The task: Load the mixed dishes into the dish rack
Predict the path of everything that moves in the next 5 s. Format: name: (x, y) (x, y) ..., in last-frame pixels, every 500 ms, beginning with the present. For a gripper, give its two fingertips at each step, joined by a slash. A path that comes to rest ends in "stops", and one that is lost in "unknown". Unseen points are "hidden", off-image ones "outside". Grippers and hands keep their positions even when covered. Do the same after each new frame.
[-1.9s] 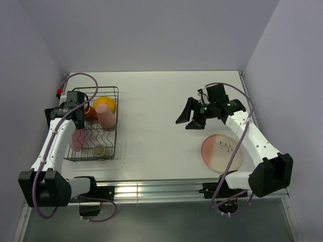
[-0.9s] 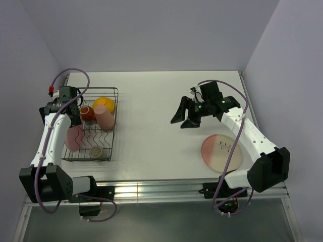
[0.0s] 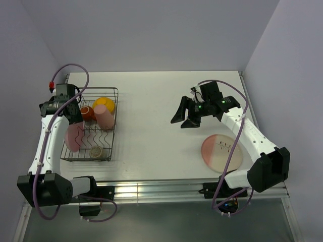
pink and cream plate with twig pattern: (222, 153) (222, 153) (222, 153) (222, 153) (222, 154) (204, 153) (188, 151) (187, 151) (187, 151) (187, 151) (181, 150)
robot's left gripper: (50, 127)/(71, 122) (67, 85)/(89, 82) (135, 99)/(151, 101) (151, 114)/(157, 115) (154, 123)/(164, 123) (152, 132)/(162, 132) (146, 131)/(155, 130) (148, 139)/(156, 137) (152, 143)/(160, 140) (156, 144)/(163, 141) (156, 144)/(163, 141)
robot's right gripper: (172, 122)/(181, 126) (179, 119)/(189, 125) (197, 142)/(206, 147) (206, 153)/(206, 153) (206, 154)/(206, 154) (186, 150)/(186, 150) (172, 138)/(172, 138) (190, 138)/(200, 144) (195, 161)/(203, 169) (195, 164)/(202, 170) (196, 162)/(196, 162)

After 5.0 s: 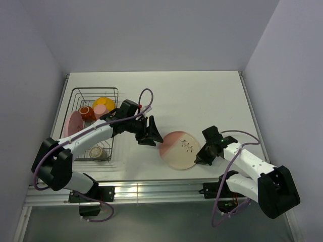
pink and cream plate with twig pattern: (180, 150) (178, 146) (176, 144) (174, 143) (171, 142) (171, 141) (173, 138) (168, 133) (161, 118) (118, 102) (86, 110)
robot's left gripper: (156, 145)/(163, 141) (153, 151)/(160, 147) (149, 160)/(157, 155) (154, 157)/(161, 150) (155, 157)/(162, 150) (158, 150)/(164, 145) (162, 143)/(164, 142) (161, 136)/(163, 135) (151, 123)/(153, 123) (111, 107)/(115, 106) (72, 120)/(76, 120)
robot's right gripper: (196, 162)/(196, 162) (194, 155)/(194, 155) (192, 155)/(192, 155) (188, 155)/(188, 155) (184, 154)/(184, 154) (181, 154)/(181, 154) (182, 155)/(182, 155) (171, 127)/(183, 138) (177, 117)/(190, 126) (176, 123)/(190, 131) (175, 125)/(189, 132)

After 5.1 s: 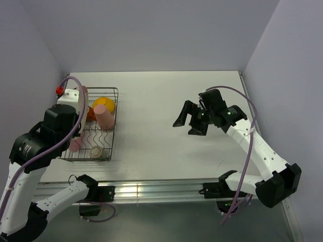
pink and cream plate with twig pattern: (82, 112) (85, 120) (84, 123) (84, 126) (84, 128) stops
robot's left gripper: (69, 121)/(73, 121) (71, 129)/(75, 130) (74, 136)/(77, 136) (74, 136)/(77, 136) (74, 134)/(77, 134) (76, 136)/(79, 136) (78, 137)/(81, 138) (79, 137)/(82, 137) (73, 134)/(89, 135) (68, 123)/(90, 123) (73, 109)/(95, 108)

